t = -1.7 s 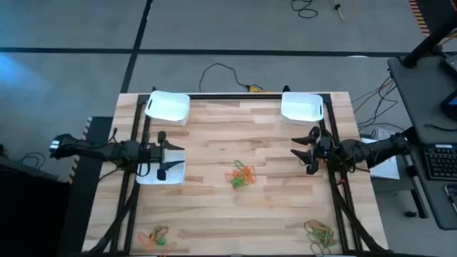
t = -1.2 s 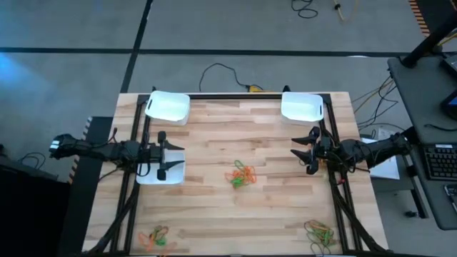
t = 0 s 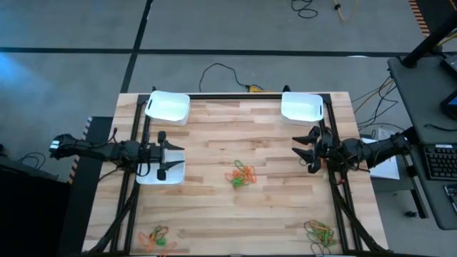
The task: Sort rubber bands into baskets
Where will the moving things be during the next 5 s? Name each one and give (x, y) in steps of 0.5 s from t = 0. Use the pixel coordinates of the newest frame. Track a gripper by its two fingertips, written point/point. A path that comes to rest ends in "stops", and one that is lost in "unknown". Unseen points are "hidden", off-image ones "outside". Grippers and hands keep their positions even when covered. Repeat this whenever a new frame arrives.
orange rubber band: (250, 172) (250, 172) (250, 172) hidden hidden hidden hidden hidden (292, 114) stops
robot's left gripper: (185, 151)/(185, 161) (185, 151)/(185, 161) (185, 151)/(185, 161) (185, 150)/(185, 160) (184, 146)/(183, 155) (185, 147)/(184, 154) (193, 148)/(193, 154) (195, 150)/(196, 152) (196, 153)/(196, 155) stops
robot's right gripper: (288, 151)/(289, 142) (277, 163)/(277, 154) (253, 181)/(255, 172) (252, 185)/(253, 179) (257, 181)/(258, 181) (264, 171)/(264, 171) (287, 115)/(287, 115) (296, 109)/(296, 109) (293, 109)/(298, 108) (269, 129)/(275, 125) (253, 182)/(256, 175)

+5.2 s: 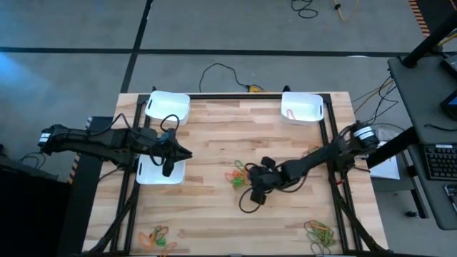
robot's left gripper: (192, 156)/(192, 158) (189, 154)/(189, 155) (189, 153)/(188, 155) (186, 160)/(186, 161) (185, 159)/(185, 161) (187, 157)/(186, 159) (189, 159)/(188, 161) (186, 168)/(185, 169) (184, 173)/(183, 175) stops
robot's right gripper: (251, 183)/(253, 177) (255, 178)/(255, 178) (277, 153)/(277, 153) (298, 116)/(298, 116) (295, 109)/(296, 109) (289, 110)/(296, 109) (253, 167)/(257, 162) (245, 178)/(247, 174) (243, 173)/(244, 170) (244, 171)/(244, 171) (259, 151)/(259, 151)

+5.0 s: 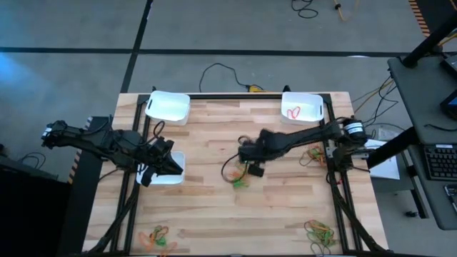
orange rubber band: (247, 176) (247, 176) (247, 176) (247, 176) (247, 176) (247, 176) hidden hidden hidden hidden (293, 112)
robot's right gripper: (259, 151)/(259, 151) (301, 112)/(301, 112) (300, 108)/(300, 108) (298, 110)/(302, 110) (281, 114)/(285, 113) (251, 166)/(254, 162) (248, 170)/(250, 166) (248, 172)/(249, 170) (251, 161)/(251, 161) (284, 119)/(284, 119) (300, 105)/(300, 105)

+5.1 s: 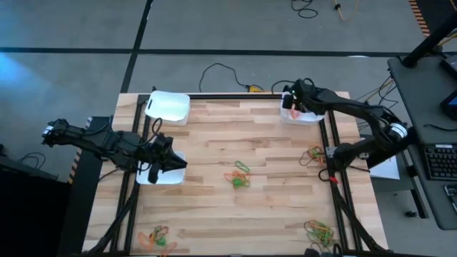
orange rubber band: (315, 151) (315, 151) (315, 151) (315, 151) (315, 151) (315, 151) (312, 151) (300, 143) (288, 146) (282, 159) (287, 165)
orange rubber band: (321, 160) (321, 160) (321, 160) (321, 160) (321, 160) (321, 160) (319, 159) (306, 150) (291, 151) (281, 161) (282, 164)
green rubber band: (316, 152) (316, 152) (316, 152) (316, 152) hidden hidden hidden (293, 138) hidden hidden hidden
tangle of black rubber bands: (309, 158) (309, 158) (309, 158) (309, 158) (309, 158) (309, 158) (308, 157) (300, 153) (292, 155) (288, 163) (287, 175)
robot's left gripper: (188, 165)/(187, 166) (188, 162)/(188, 163) (188, 161)/(188, 163) (188, 161)/(188, 163) (188, 162)/(188, 164) (188, 162)/(188, 164) (188, 162)/(188, 164) (188, 162)/(188, 164) (191, 155)/(191, 156) (198, 131)/(198, 133) (207, 128)/(207, 130)
robot's right gripper: (299, 105)/(299, 105) (292, 110)/(295, 111) (291, 122)/(296, 121) (304, 148)/(309, 148) (308, 149)/(312, 149) (308, 149)/(311, 149) (305, 149)/(306, 149) (286, 132)/(286, 132) (278, 147)/(278, 147) (285, 157)/(285, 157) (285, 164)/(285, 164)

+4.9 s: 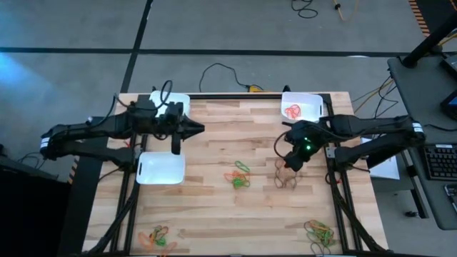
orange rubber band: (287, 165) hidden (295, 114) stops
orange rubber band: (281, 164) (283, 163) (283, 163) (283, 163) (283, 163) (283, 163) (283, 163) (283, 163) (284, 160) (290, 144) (295, 127)
robot's left gripper: (206, 128)/(206, 130) (207, 130)/(207, 131) (205, 139)/(204, 141) (201, 140)/(200, 142) (201, 140)/(200, 141) (201, 139)/(201, 141) (199, 149)/(199, 151) (198, 155)/(197, 157) (197, 154)/(197, 156) (199, 150)/(199, 152) (201, 142)/(201, 144)
robot's right gripper: (285, 167)/(285, 167) (285, 135)/(285, 135) (293, 108)/(293, 108) (290, 109)/(292, 108) (287, 107)/(294, 105) (287, 148)/(293, 145) (287, 158)/(294, 156) (284, 161)/(287, 160) (288, 154)/(288, 154) (302, 114)/(302, 114) (307, 108)/(307, 108)

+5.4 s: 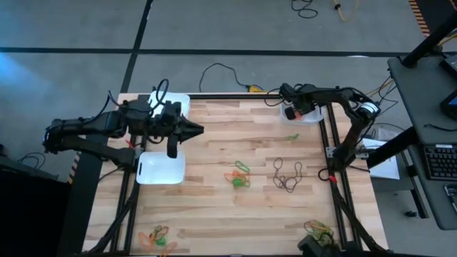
orange rubber band: (231, 177) (231, 177) (231, 177) (231, 177) hidden hidden (238, 172) hidden (300, 113) stops
robot's left gripper: (204, 129)/(204, 131) (204, 129)/(204, 132) (195, 158)/(194, 161) (193, 182)/(192, 185) (191, 185)/(190, 187) (189, 185)/(188, 187) (180, 180)/(179, 182) (185, 164)/(185, 167) (197, 145)/(197, 147) (194, 135)/(194, 137) (192, 144)/(192, 146)
robot's right gripper: (309, 109)/(309, 109) (304, 106)/(310, 103) (279, 134)/(284, 131) (253, 175)/(258, 174) (249, 177)/(253, 176) (249, 174)/(249, 174) (263, 154)/(263, 154) (294, 109)/(294, 109) (309, 107)/(309, 107) (308, 111)/(311, 109) (293, 104)/(299, 101)

